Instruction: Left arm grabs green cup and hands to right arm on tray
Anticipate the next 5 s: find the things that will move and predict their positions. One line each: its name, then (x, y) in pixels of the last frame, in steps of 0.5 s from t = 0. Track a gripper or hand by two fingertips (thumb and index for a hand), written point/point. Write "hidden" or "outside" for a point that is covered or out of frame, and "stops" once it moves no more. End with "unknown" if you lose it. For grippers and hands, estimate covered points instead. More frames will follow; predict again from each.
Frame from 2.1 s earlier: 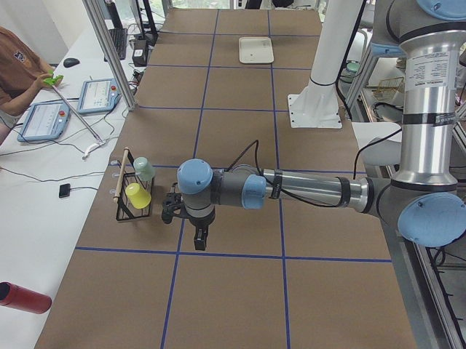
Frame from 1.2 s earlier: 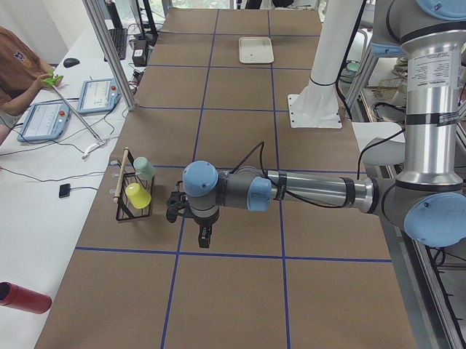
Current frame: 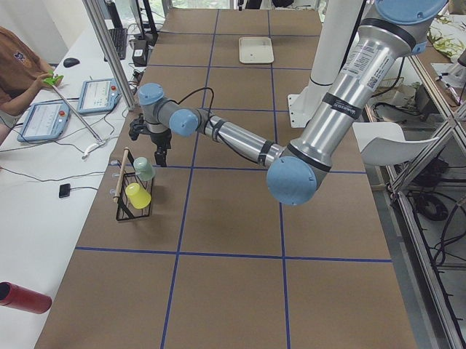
pale green cup: (144, 169) (144, 169) (144, 169) (144, 169) (144, 169) (144, 168) (144, 168) (144, 166) (145, 153) (147, 141) (165, 114)
robot's left gripper: (165, 166)/(169, 150) (157, 165)/(162, 149) (152, 168)/(155, 152) (147, 175)/(151, 158) (144, 171)/(147, 155) (143, 171)/(145, 155) (142, 170)/(144, 156) (140, 169)/(142, 157) (130, 162)/(132, 150) (136, 146)/(138, 134) (162, 117)/(162, 105)
robot's right gripper: (241, 10)/(240, 6) (241, 12)/(240, 8) (242, 14)/(240, 9) (242, 14)/(240, 10) (242, 15)/(240, 10) (242, 15)/(240, 10) (242, 15)/(240, 10) (242, 15)/(240, 10) (241, 15)/(240, 11) (240, 15)/(238, 10) (231, 15)/(230, 11)

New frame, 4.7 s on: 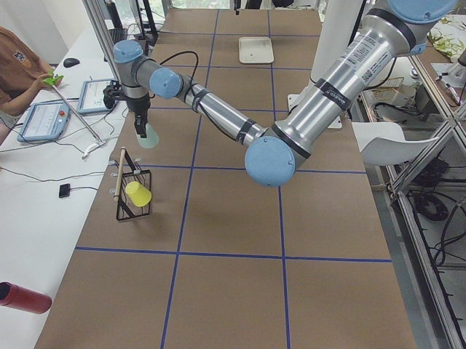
pale green cup: (147, 136) (170, 107) hidden hidden hidden hidden hidden (238, 25) (240, 24) (243, 23) (245, 22)
robot's left gripper: (144, 138)/(145, 126) (174, 103)/(173, 91) (202, 75)/(198, 62) (214, 60)/(208, 47) (228, 48)/(222, 34) (239, 32)/(232, 17) (239, 28)/(232, 14) (239, 25)/(232, 11) (242, 24)/(235, 10) (246, 24)/(239, 10) (247, 24)/(240, 11)
robot's right gripper: (238, 15)/(236, 10) (226, 16)/(225, 13) (218, 24)/(218, 23) (222, 27)/(224, 31) (233, 29)/(235, 37) (239, 27)/(242, 40) (241, 18)/(245, 34) (242, 14)/(247, 32) (242, 13)/(246, 30) (242, 14)/(246, 28) (244, 20)/(245, 22)

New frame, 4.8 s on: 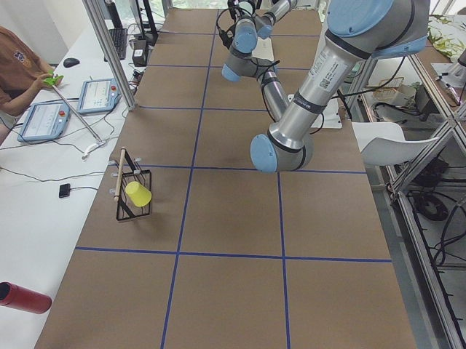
pale green cup: (245, 22) (245, 22) (245, 25) (245, 28) (245, 28) (244, 28) (246, 32) (248, 38) (250, 40) stops
robot's left gripper: (248, 23)/(240, 10) (249, 26)/(239, 8) (245, 30)/(234, 11) (236, 46)/(226, 27) (233, 51)/(225, 33) (233, 52)/(224, 34) stops
robot's right gripper: (244, 17)/(245, 24) (245, 20)/(245, 21) (245, 23)/(246, 24) (247, 33)/(247, 34) (244, 28)/(244, 28) (246, 28)/(246, 28) (246, 31)/(246, 31) (249, 37)/(249, 37) (248, 37)/(248, 37) (249, 36)/(248, 36) (253, 36)/(253, 36)

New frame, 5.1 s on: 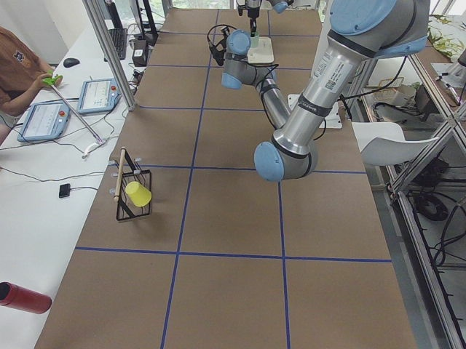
person's hand: (50, 75)/(53, 73) (50, 75)/(53, 73) (50, 75)/(53, 73) (50, 75)/(53, 73) (50, 75)/(53, 73) (50, 74)/(53, 73) (50, 74)/(53, 74) (46, 75)/(51, 79) (44, 75)/(50, 82) stops
robot's left gripper: (235, 54)/(226, 36) (236, 54)/(226, 36) (236, 54)/(226, 36) (235, 55)/(226, 36) (231, 61)/(221, 43) (207, 98)/(202, 77) (180, 147)/(182, 126) (157, 201)/(170, 180) (161, 247)/(176, 222) (182, 256)/(192, 229) (190, 248)/(198, 221)
robot's right gripper: (253, 37)/(253, 37) (253, 38)/(252, 38) (253, 39)/(253, 39) (253, 40)/(252, 37) (250, 30)/(249, 25) (244, 21)/(243, 16) (239, 8)/(237, 2) (238, 5)/outside stops

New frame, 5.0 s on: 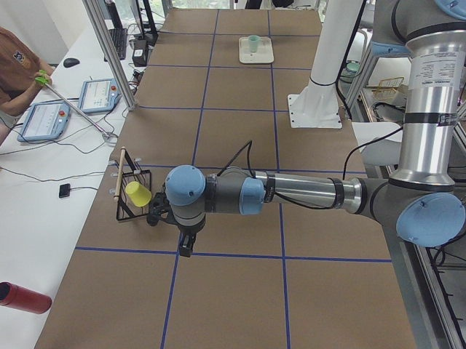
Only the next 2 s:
robot's left gripper: (189, 249)/(197, 222) (194, 241)/(200, 214) (199, 240)/(204, 214) (198, 235)/(204, 209) (201, 235)/(207, 209)

